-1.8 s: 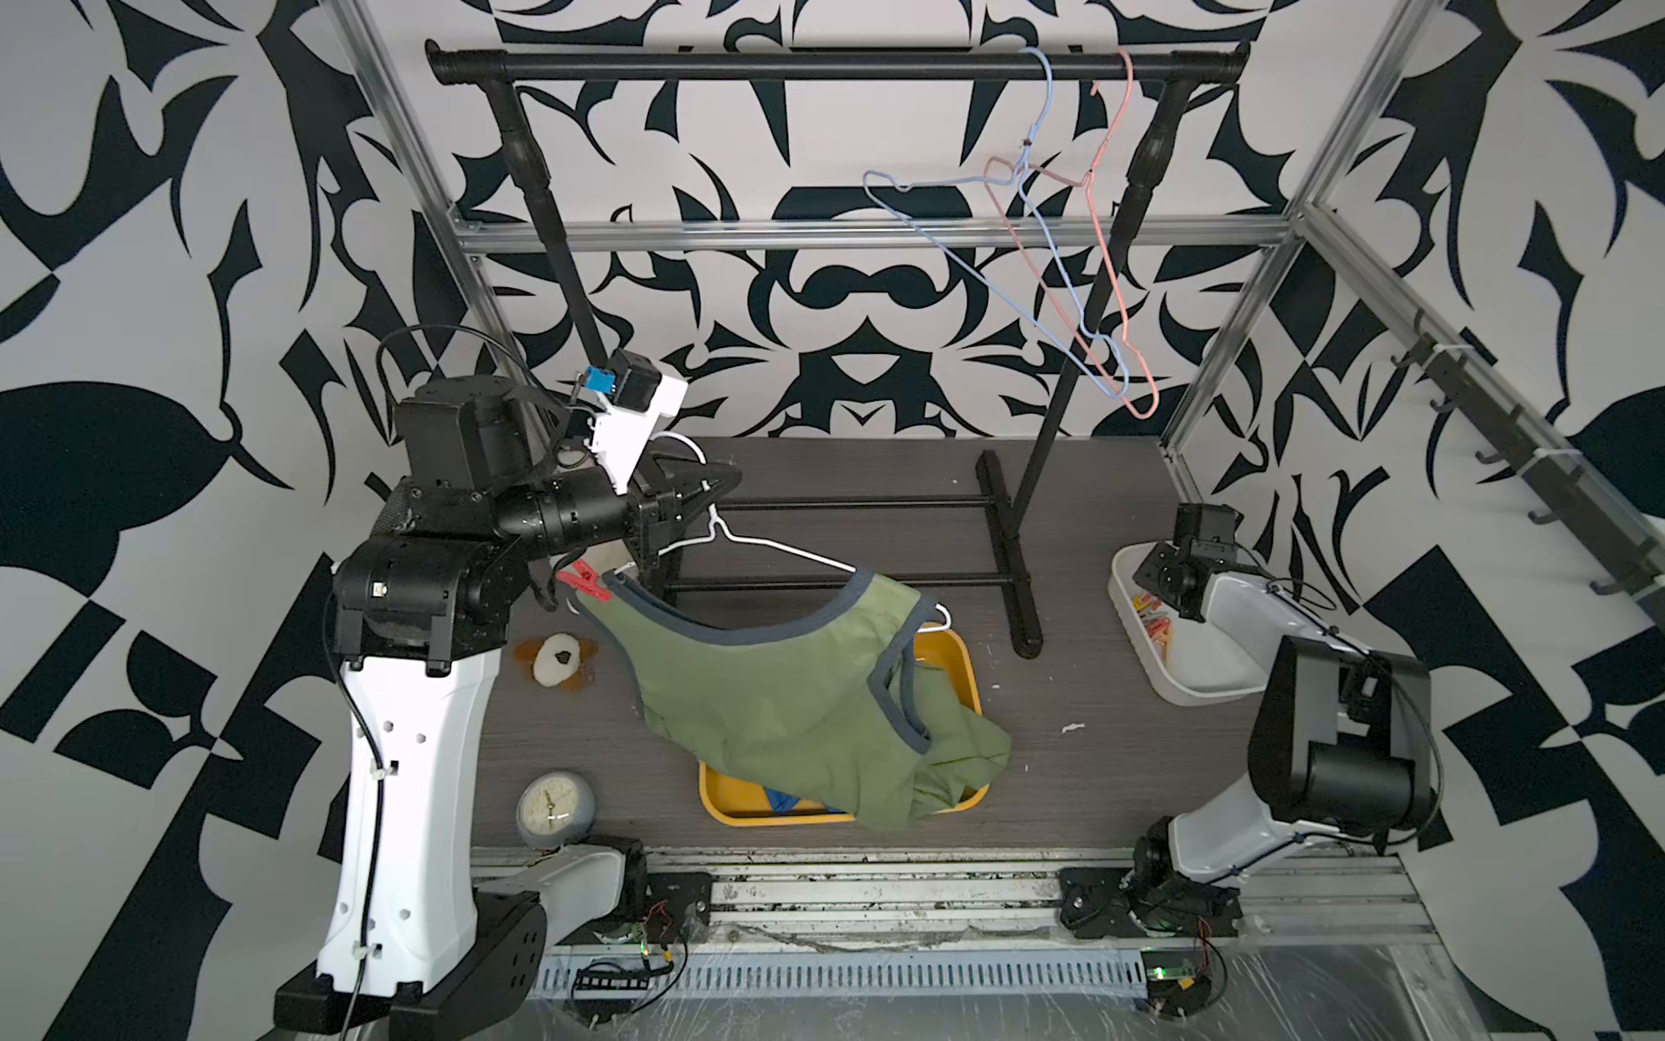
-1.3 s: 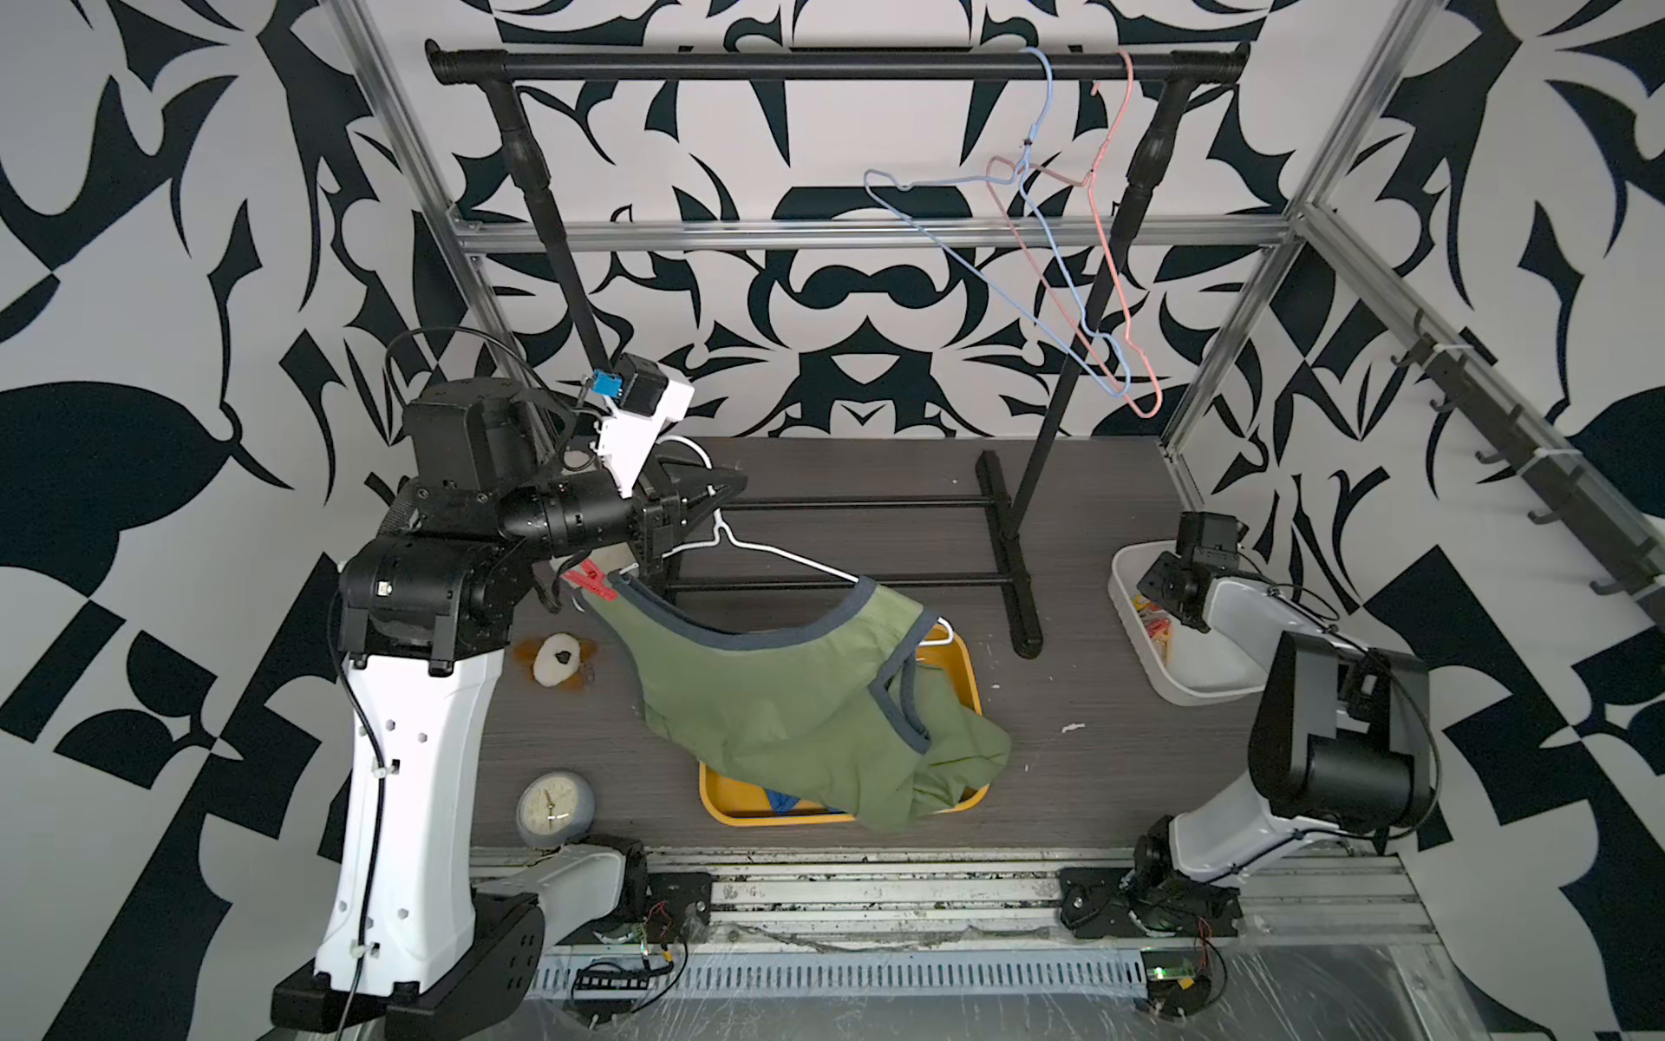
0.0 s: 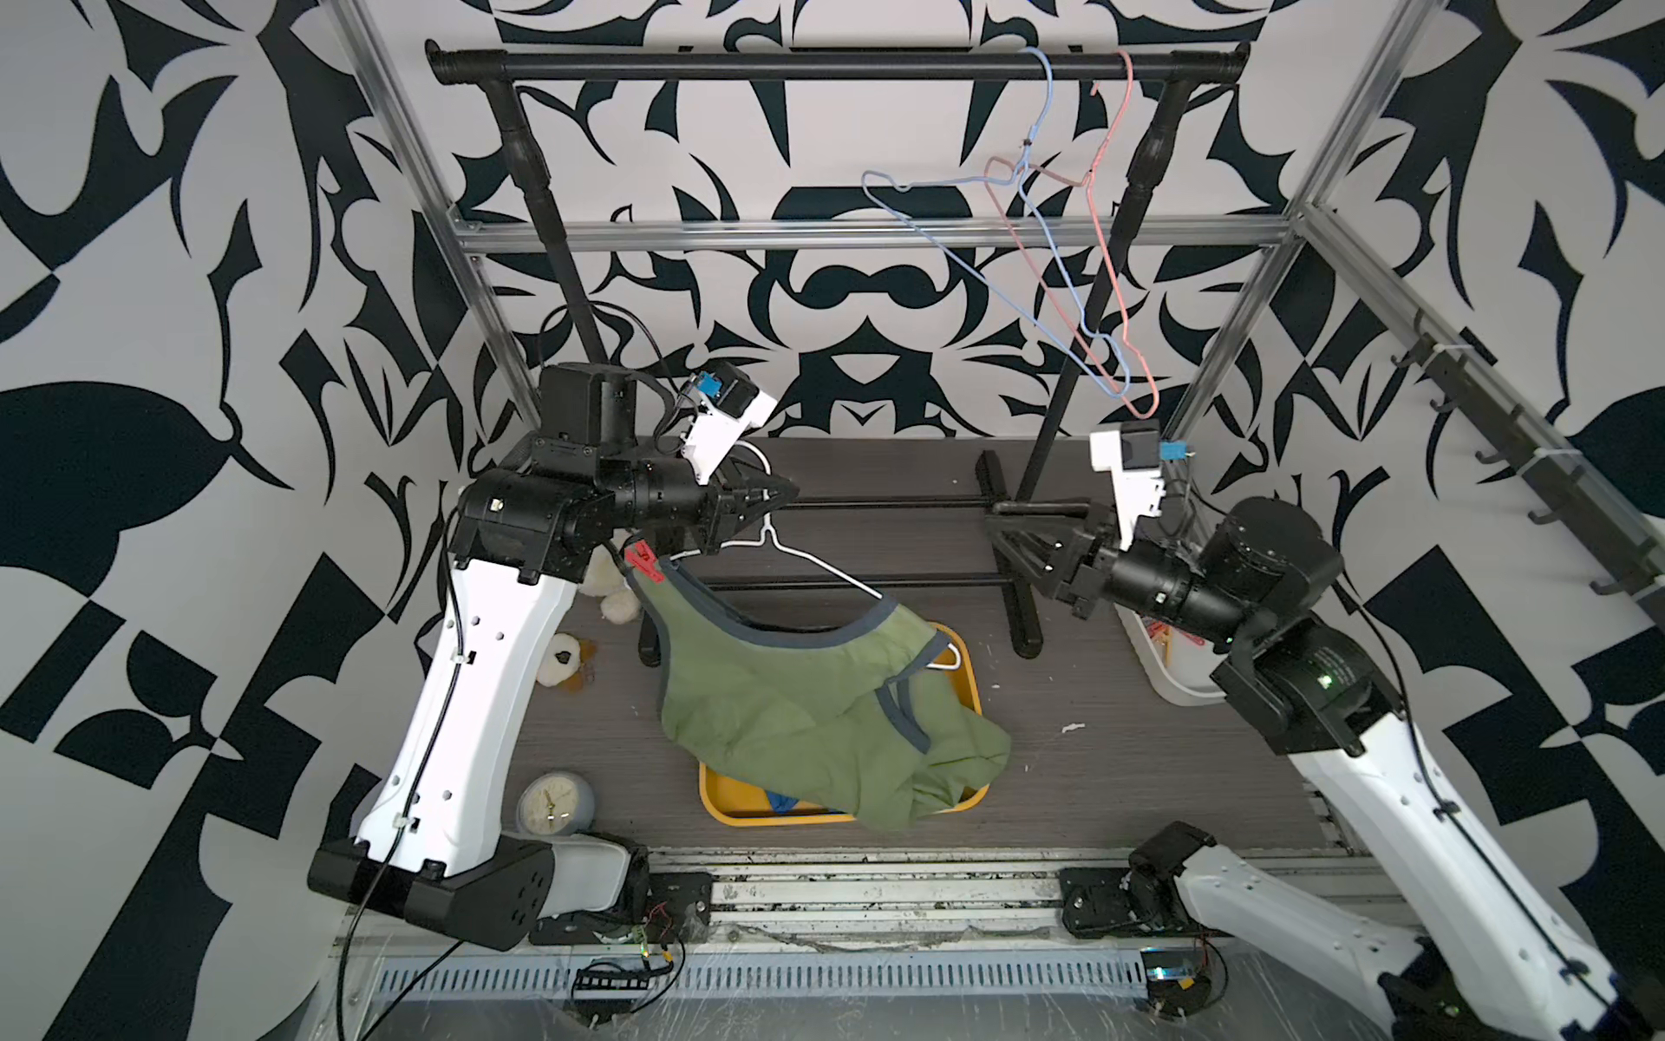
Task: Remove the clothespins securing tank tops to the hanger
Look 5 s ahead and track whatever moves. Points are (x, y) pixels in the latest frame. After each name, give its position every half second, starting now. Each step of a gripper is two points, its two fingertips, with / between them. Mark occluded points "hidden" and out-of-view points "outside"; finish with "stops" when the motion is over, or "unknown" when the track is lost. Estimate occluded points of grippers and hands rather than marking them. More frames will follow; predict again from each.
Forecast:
red clothespin: (643, 560) (648, 565) (645, 568) (641, 570) (639, 572) (637, 573) hidden (754, 547) (781, 582) stops
white wire hanger: (783, 578) (788, 583) (788, 585) (788, 586) (786, 587) (797, 589) (841, 589) (908, 586) (942, 618) stops
green tank top: (817, 705) (820, 710) (818, 712) (817, 713) (817, 713) (822, 713) (840, 711) (864, 705) (890, 718) stops
robot's left gripper: (791, 489)/(794, 493) (799, 494)/(802, 498) (801, 492)/(804, 496) (801, 495)/(804, 500) (803, 498)/(807, 503) (792, 499)/(805, 523) (760, 512)/(780, 557) (746, 530)/(769, 601) (765, 513)/(779, 593) (772, 540)/(778, 622) (778, 556)/(780, 625)
robot's right gripper: (981, 522)/(988, 512) (799, 590)/(811, 571) (790, 576)/(804, 553) (789, 566)/(805, 541) (782, 569)/(784, 566) (794, 574)/(794, 574) (834, 571)/(834, 571) (906, 571)/(906, 570) (942, 605)/(942, 604) (959, 606)/(959, 606) (946, 605)/(946, 605)

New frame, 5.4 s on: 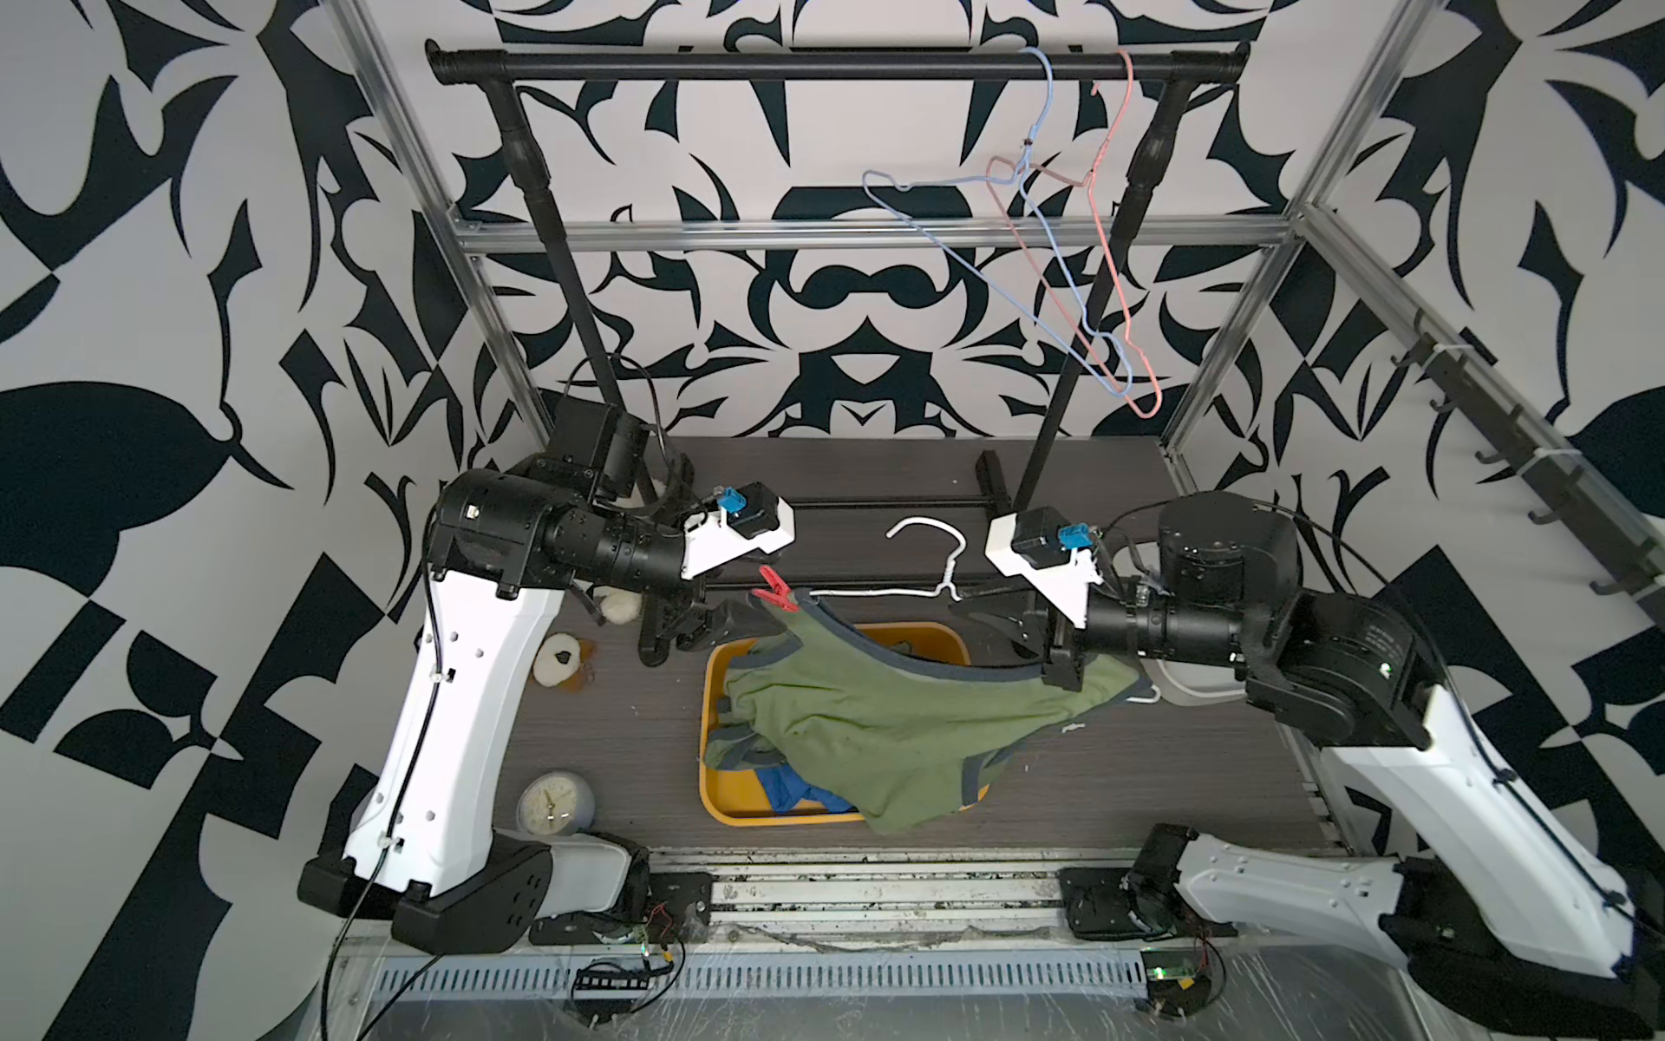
red clothespin: (778, 588) (778, 591) (781, 590) (783, 586) (778, 575) (780, 548) (801, 527) (814, 516) (831, 503) (843, 507) (845, 513)
white wire hanger: (957, 617) (961, 616) (962, 614) (954, 611) (912, 618) (857, 649) (834, 675) stops
green tank top: (903, 716) (906, 716) (907, 715) (903, 713) (886, 716) (864, 726) stops
robot's left gripper: (777, 561)/(779, 626) (776, 575)/(778, 613) (776, 583)/(777, 601) (777, 575)/(778, 588) (765, 568)/(767, 580) (761, 531)/(765, 541) (784, 519)/(787, 526) (790, 508)/(793, 515) (810, 485)/(813, 489) (823, 491)/(826, 495) (824, 495)/(826, 499)
robot's right gripper: (952, 602)/(952, 602) (954, 603)/(954, 603) (957, 601)/(958, 601) (946, 595)/(946, 595) (917, 591)/(917, 591) (848, 638)/(848, 638) (833, 663)/(838, 658) (853, 613)/(864, 603) (886, 566)/(891, 551) (887, 528)/(885, 508) (879, 515)/(878, 496)

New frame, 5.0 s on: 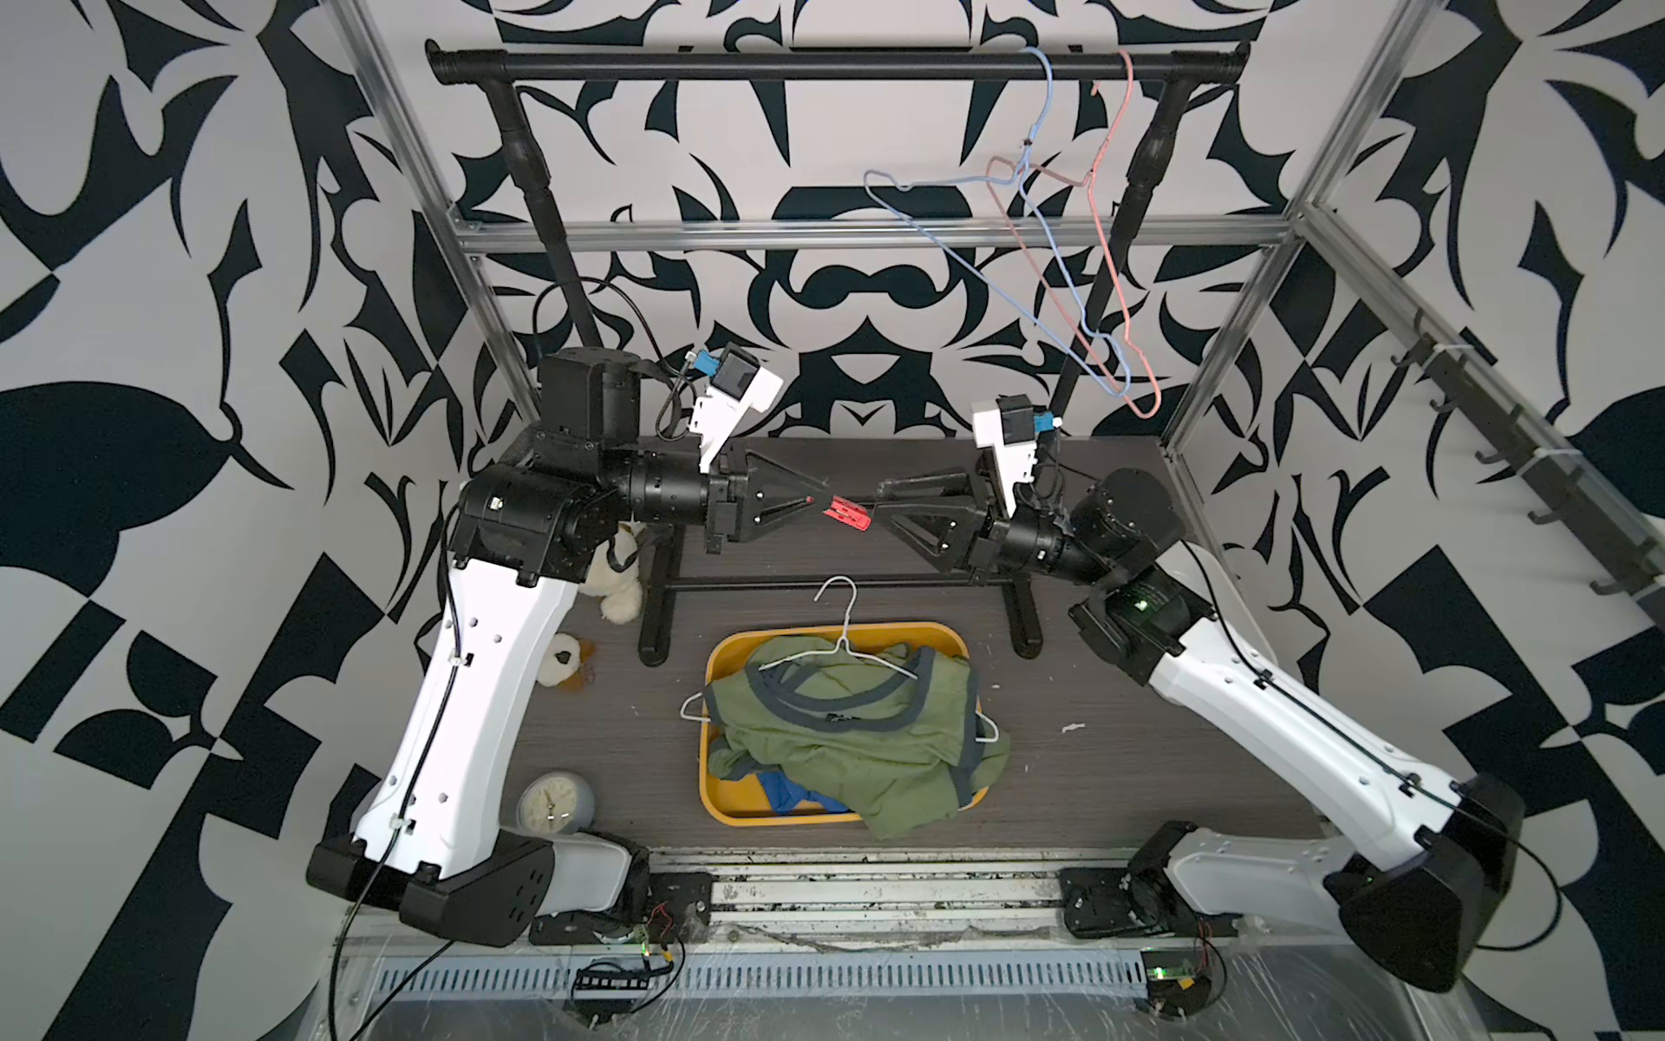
red clothespin: (845, 513) (844, 513) (843, 514) (843, 517) (834, 500) (898, 506) (1061, 518) hidden hidden (1181, 627) (1181, 627)
robot's left gripper: (824, 495)/(826, 499) (824, 497)/(825, 502) (825, 496)/(826, 500) (824, 501)/(827, 508) (821, 492)/(830, 517) (797, 461)/(820, 492) (764, 470)/(797, 505) (756, 510)/(790, 550) (758, 525)/(791, 565) (754, 523)/(788, 566) (751, 541)/(783, 593)
robot's right gripper: (879, 515)/(878, 496) (864, 527)/(860, 507) (847, 529)/(844, 509) (842, 526)/(842, 517) (842, 519)/(842, 514) (910, 516)/(914, 511) (1094, 540)/(1101, 543) (1166, 601)/(1172, 606) (1148, 615)/(1161, 626) (1161, 589)/(1176, 602) (986, 588)/(999, 592)

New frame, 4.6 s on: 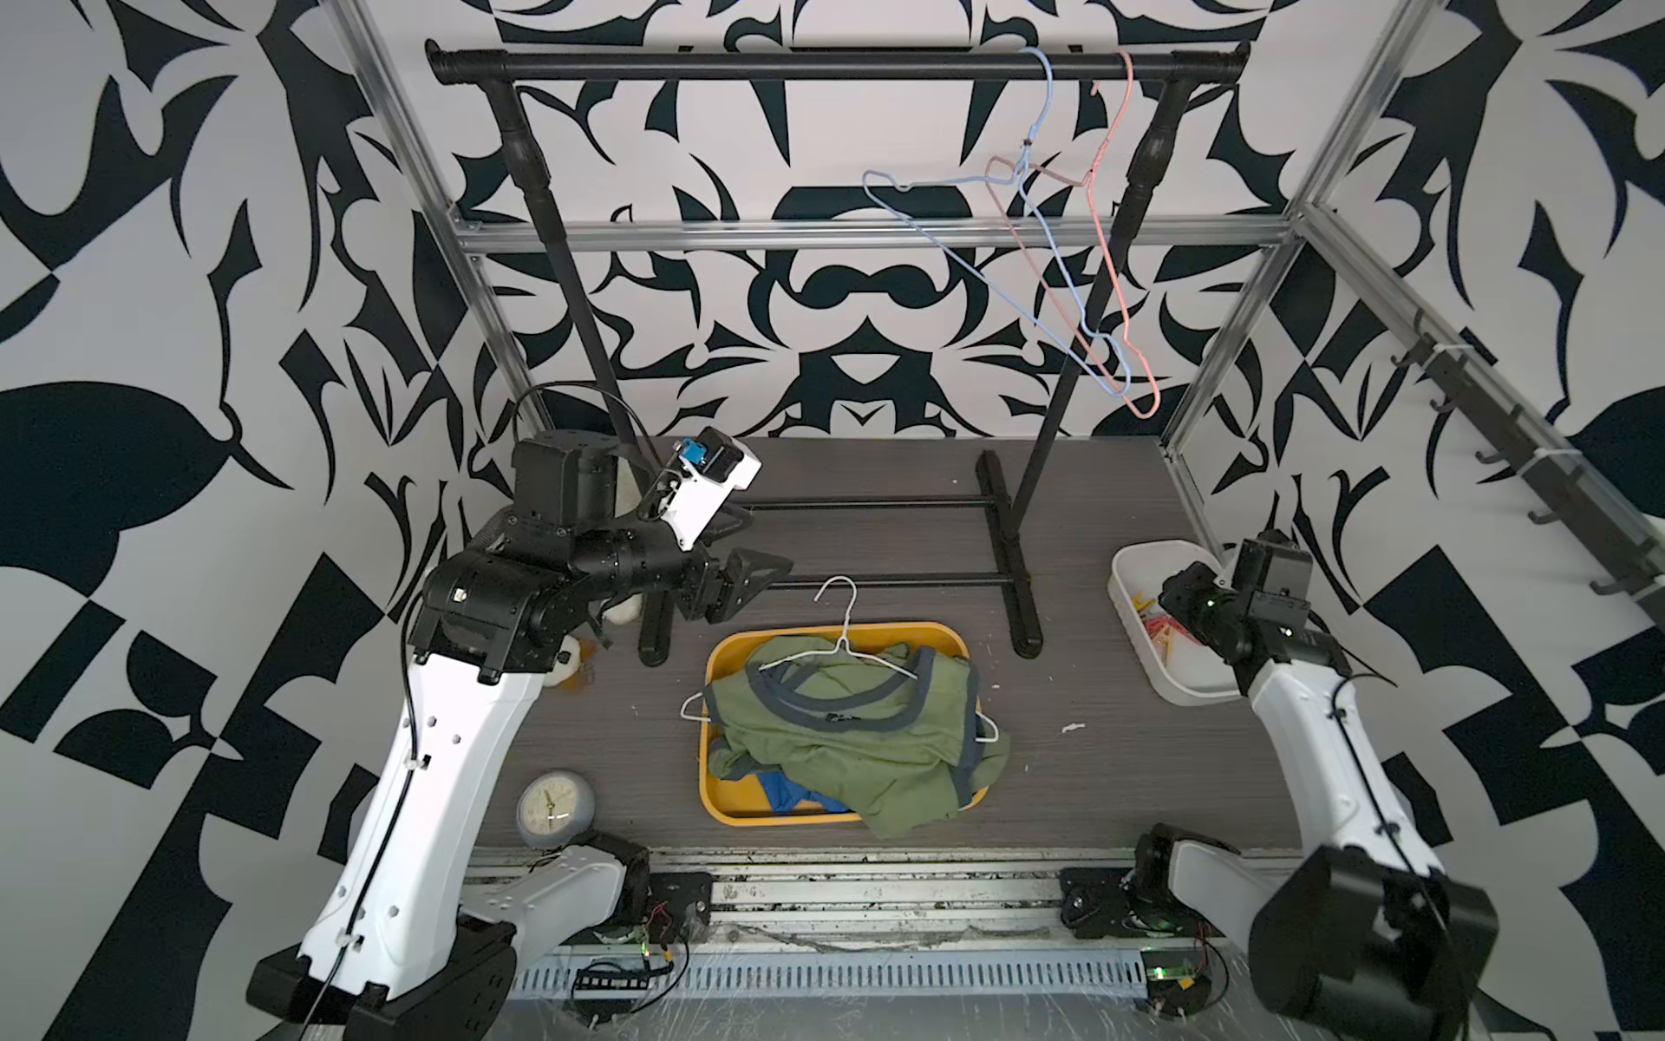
white wire hanger: (840, 677) (840, 677) (840, 677) (840, 677) (840, 677) (840, 677) (837, 677) (844, 658) (862, 610) (851, 595) (839, 585)
green tank top: (856, 731) (856, 731) (856, 731) (856, 731) (856, 731) (856, 731) (855, 731) (854, 727) (856, 713) (850, 706) (842, 701)
robot's left gripper: (752, 520)/(786, 564) (753, 555)/(781, 609) (750, 572)/(777, 627) (750, 573)/(777, 628) (747, 574)/(774, 630) (747, 578)/(773, 634) (745, 581)/(771, 637) (702, 541)/(748, 583) (685, 532)/(735, 558) (694, 524)/(758, 552) (690, 524)/(749, 548)
robot's right gripper: (1164, 582)/(1178, 595) (947, 601)/(959, 602) (872, 611)/(884, 610) (838, 627)/(849, 625) (840, 637)/(851, 633) (838, 643)/(849, 640) (828, 654)/(831, 653) (835, 636)/(835, 636) (858, 574)/(858, 574) (821, 561)/(821, 561) (824, 543)/(824, 543)

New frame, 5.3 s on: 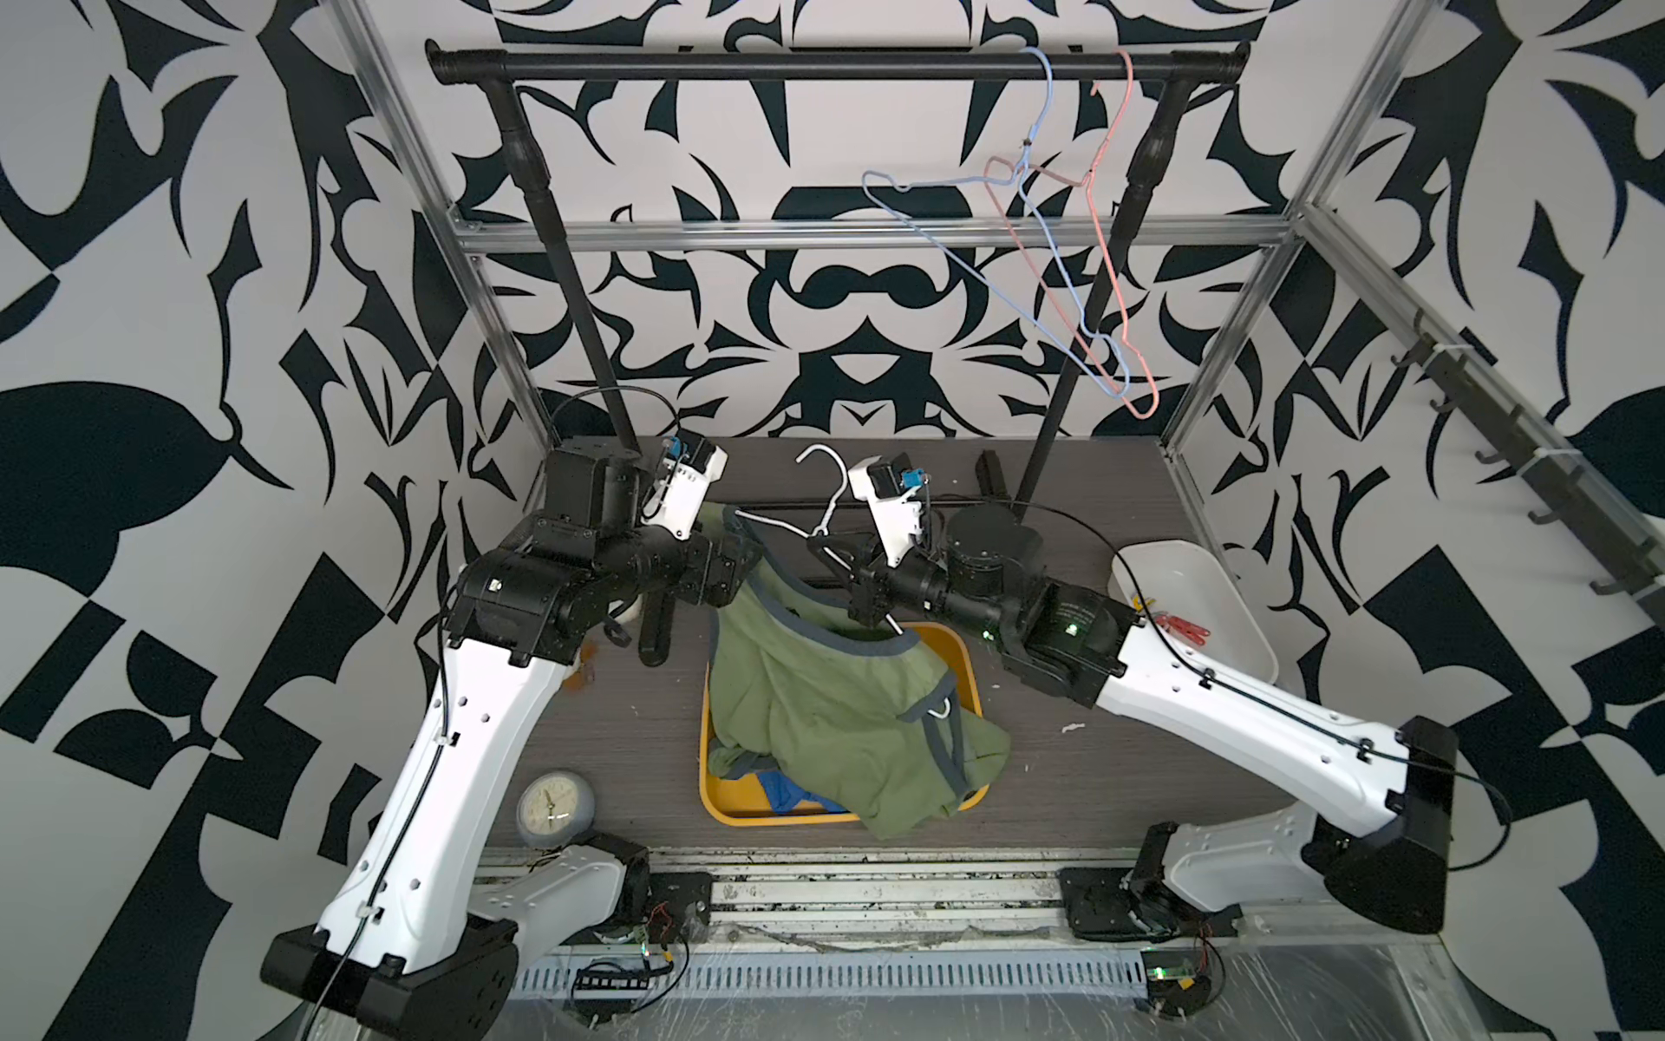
white wire hanger: (832, 580) (820, 586) (838, 593) (852, 605) (861, 611) (861, 609) (843, 588) (788, 547) (827, 505) (853, 487) (851, 406)
green tank top: (838, 697) (835, 700) (835, 697) (835, 701) (835, 702) (835, 700) (851, 723) stops
robot's left gripper: (700, 527)/(756, 551) (700, 531)/(726, 540) (694, 530)/(695, 530) (671, 528)/(672, 528) (680, 549)/(681, 549) (665, 545)/(666, 545) (704, 564)/(704, 564) (708, 605)/(709, 606) (749, 646)/(755, 653) (782, 656)/(800, 696) (753, 546)/(786, 594)
robot's right gripper: (812, 543)/(812, 543) (802, 553)/(802, 553) (828, 558)/(828, 558) (872, 588)/(872, 588) (858, 568)/(858, 568) (866, 576)/(866, 576) (849, 560)/(849, 560) (792, 517)/(792, 517) (832, 466)/(832, 466) (854, 445)/(854, 445) (852, 359)/(852, 359)

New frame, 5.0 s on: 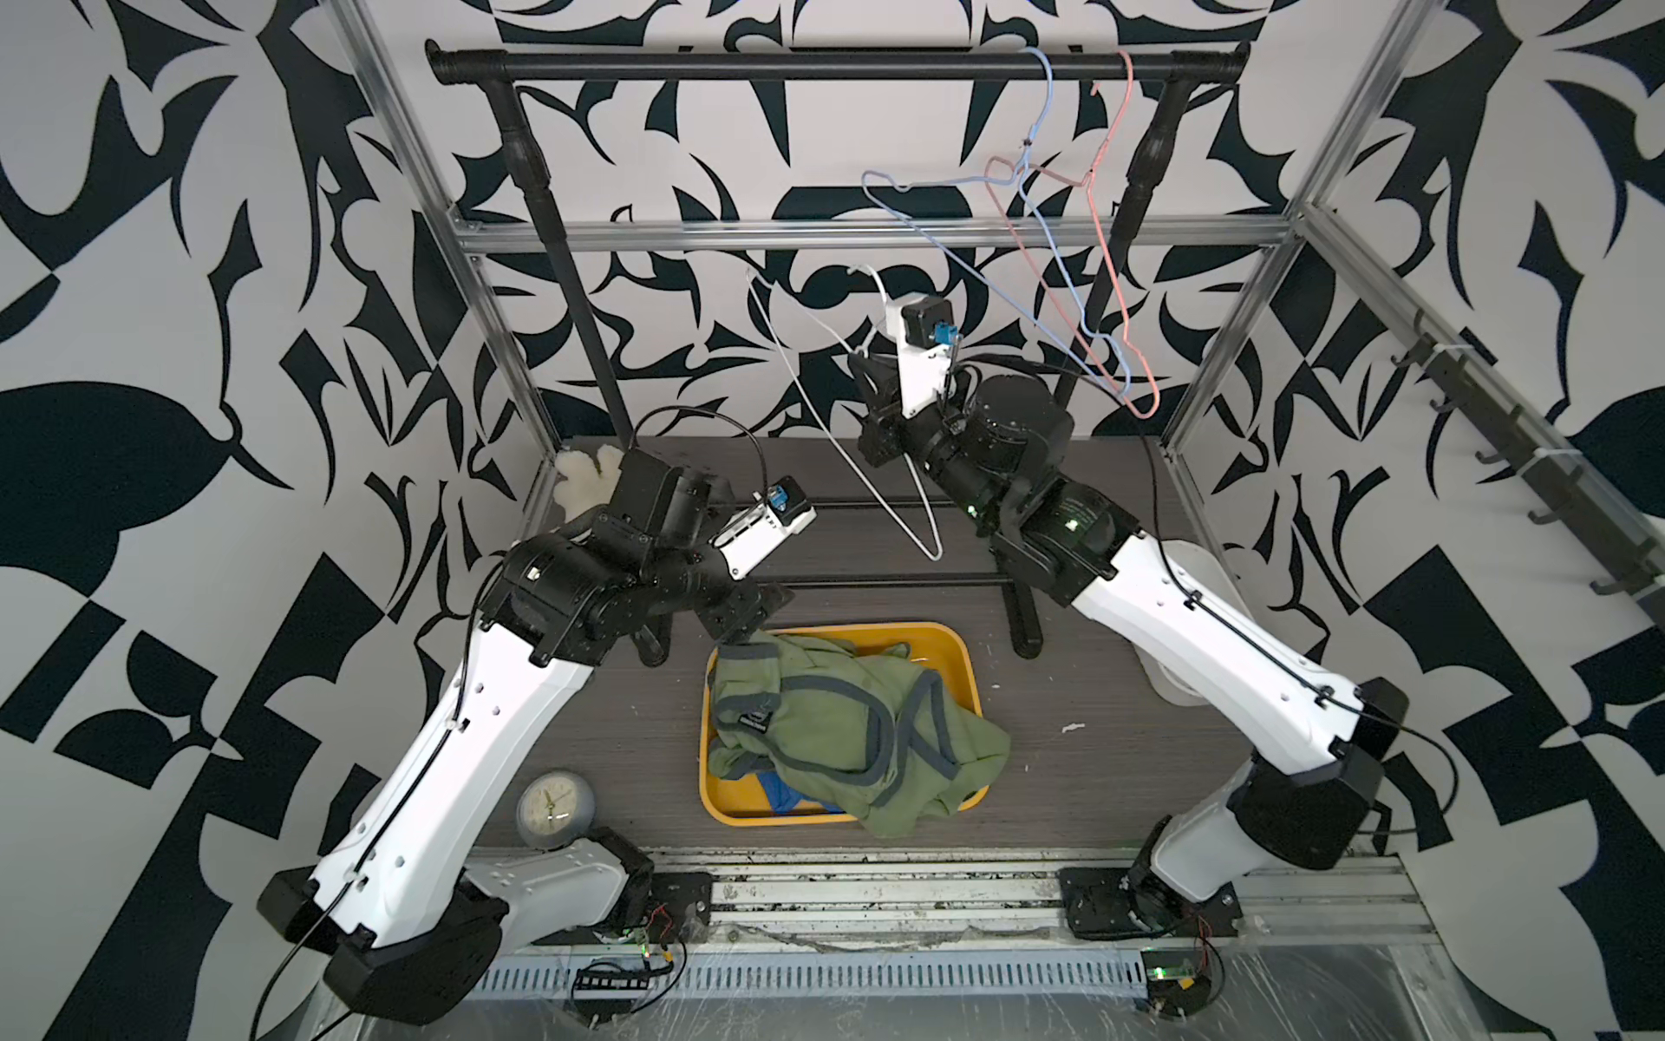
white wire hanger: (851, 406) (820, 281) (926, 219) (946, 194) (955, 174) (955, 174) (955, 174) (953, 180) (950, 204) (967, 214) (983, 239)
robot's left gripper: (753, 546)/(786, 594) (744, 525)/(782, 567) (756, 518)/(794, 556) (754, 520)/(792, 555) (753, 523)/(792, 557) (749, 517)/(789, 551) (749, 514)/(789, 548) (752, 510)/(791, 544) (754, 511)/(793, 544) (755, 510)/(795, 545) (740, 493)/(785, 533)
robot's right gripper: (852, 359)/(852, 359) (820, 235)/(820, 234) (917, 166)/(918, 166) (961, 128)/(961, 128) (955, 145)/(955, 145) (958, 141)/(958, 141) (960, 141)/(960, 141) (959, 142)/(959, 142) (943, 150)/(960, 149) (926, 164)/(966, 161) (922, 190)/(971, 183)

